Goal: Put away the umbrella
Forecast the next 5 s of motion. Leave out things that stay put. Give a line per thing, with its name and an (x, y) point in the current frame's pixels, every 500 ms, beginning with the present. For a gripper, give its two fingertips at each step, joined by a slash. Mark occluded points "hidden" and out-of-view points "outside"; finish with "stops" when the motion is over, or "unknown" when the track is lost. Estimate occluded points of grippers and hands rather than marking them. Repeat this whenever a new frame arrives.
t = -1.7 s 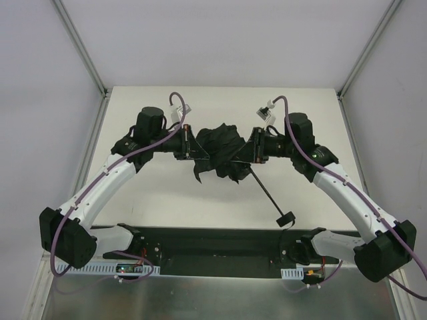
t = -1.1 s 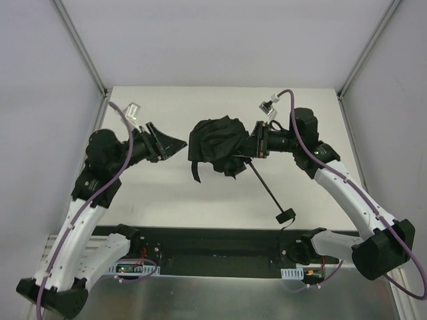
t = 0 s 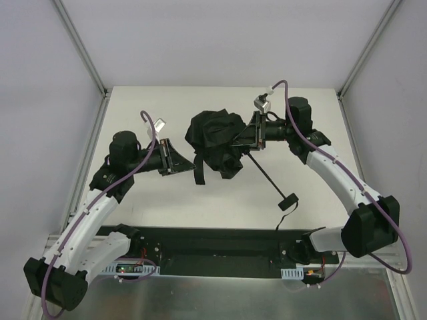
black folding umbrella: (221, 145) (222, 156) (214, 163) (213, 163) (216, 161) (222, 154) (230, 125) (227, 126) (221, 132) (226, 127) (227, 126)
robot's left gripper: (195, 166)/(196, 165) (193, 153)/(203, 150) (218, 146)/(218, 146) (225, 138)/(225, 137) (229, 135)/(229, 135) (213, 138)/(214, 136) (201, 130)/(209, 118) (200, 125)/(201, 99) (221, 124)/(224, 109) (225, 116)/(226, 114) (220, 119)/(219, 121)
robot's right gripper: (230, 144)/(231, 145) (229, 154)/(230, 156) (218, 165)/(222, 165) (228, 193)/(245, 186) (231, 183)/(237, 181) (245, 178)/(246, 178) (264, 139)/(264, 139) (265, 137)/(265, 136) (255, 146)/(255, 146) (247, 162)/(264, 141) (241, 179)/(251, 169)

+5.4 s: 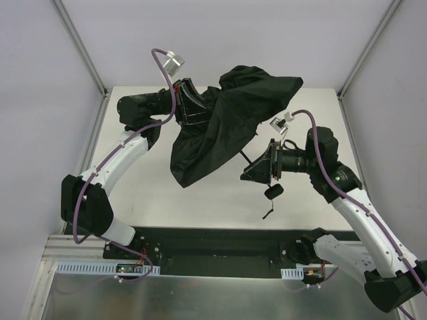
black folding umbrella: (230, 123) (230, 124) (252, 123) (226, 155) (219, 161) (219, 162) (219, 160) (218, 157) (220, 162) (216, 166) (216, 166)
robot's left gripper: (219, 114)/(218, 116) (217, 107)/(215, 113) (171, 122)/(183, 120) (192, 138)/(208, 133) (219, 113)/(238, 113) (236, 116)/(249, 119) (244, 119)/(244, 119) (217, 121)/(218, 121) (196, 161)/(196, 161) (195, 143)/(211, 153) (207, 162)/(209, 163)
robot's right gripper: (240, 176)/(244, 170) (239, 163)/(239, 163) (253, 158)/(253, 158) (236, 186)/(236, 186) (234, 182)/(234, 181) (236, 183)/(236, 183) stops

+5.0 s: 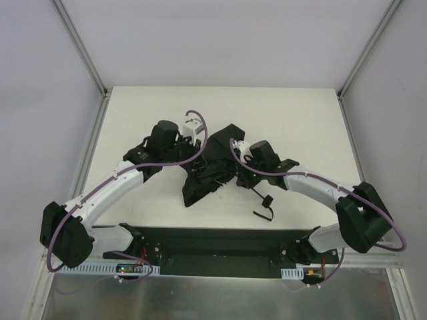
robot's left gripper: (207, 163)/(208, 164) (191, 194)/(192, 194) (185, 173)/(199, 173) (212, 160)/(212, 160) (201, 181)/(201, 181) (202, 182)/(202, 182) stops
robot's right gripper: (238, 183)/(238, 183) (231, 186)/(231, 186) (231, 185)/(231, 185) (231, 185)/(231, 185) (227, 189)/(231, 187) (223, 170)/(239, 162) (218, 179)/(231, 168) (219, 182)/(235, 168) (213, 183)/(230, 171) (209, 186)/(226, 173) (218, 178)/(221, 176)

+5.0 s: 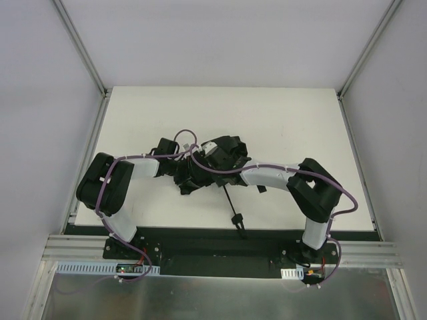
robot's right gripper: (217, 180)/(222, 176) (217, 179)/(235, 168) (228, 176)/(245, 170) (233, 173)/(246, 171) (219, 179)/(233, 175) (212, 180)/(230, 171) (213, 179)/(227, 171) (210, 180)/(226, 171) (204, 163)/(222, 152) (206, 158)/(222, 148) (200, 165)/(216, 156)

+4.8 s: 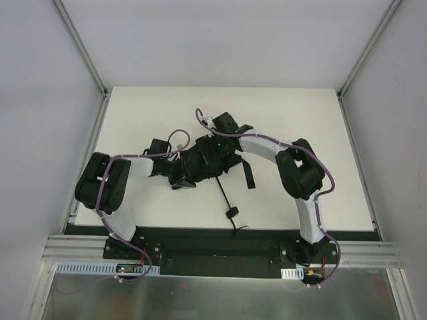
black folding umbrella: (211, 163) (207, 168) (212, 174) (226, 162) (251, 136) (284, 105) (262, 131) (231, 163) (218, 171) (213, 175) (215, 176)
robot's left gripper: (196, 184)/(196, 184) (191, 186)/(191, 186) (185, 178)/(188, 176) (216, 157)/(221, 153) (221, 149)/(225, 145) (202, 157)/(207, 153) (175, 182)/(179, 176) (173, 199)/(179, 185) (189, 190)/(196, 172) (194, 183)/(201, 165) (197, 183)/(201, 174)
robot's right gripper: (201, 163)/(217, 156) (204, 166)/(213, 162) (214, 169)/(215, 169) (228, 150)/(229, 149) (254, 134)/(256, 134) (290, 94)/(291, 93) (235, 146)/(235, 145) (222, 182)/(223, 181) (210, 185)/(210, 184) (207, 186)/(207, 186) (207, 187)/(207, 186)

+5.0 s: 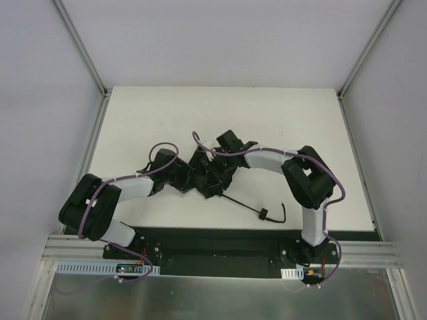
black folding umbrella: (214, 175) (218, 176) (216, 177) (212, 178) (210, 177) (208, 176) (209, 176) (209, 177) (209, 177) (205, 176) (201, 173)
robot's left gripper: (196, 184)/(202, 173) (202, 182)/(203, 180) (200, 186)/(202, 183) (196, 186)/(198, 184) (183, 185)/(197, 167) (186, 190)/(197, 171) (191, 182)/(194, 175) (193, 182)/(195, 176) (192, 183)/(194, 176) stops
robot's right gripper: (206, 187)/(207, 186) (210, 188)/(213, 185) (210, 191)/(220, 174) (207, 188)/(208, 186) (205, 185)/(206, 183) (198, 186)/(199, 185) (199, 187)/(200, 187) (206, 179)/(219, 177) (230, 164)/(245, 175) (223, 148)/(223, 148) (207, 121)/(207, 121)

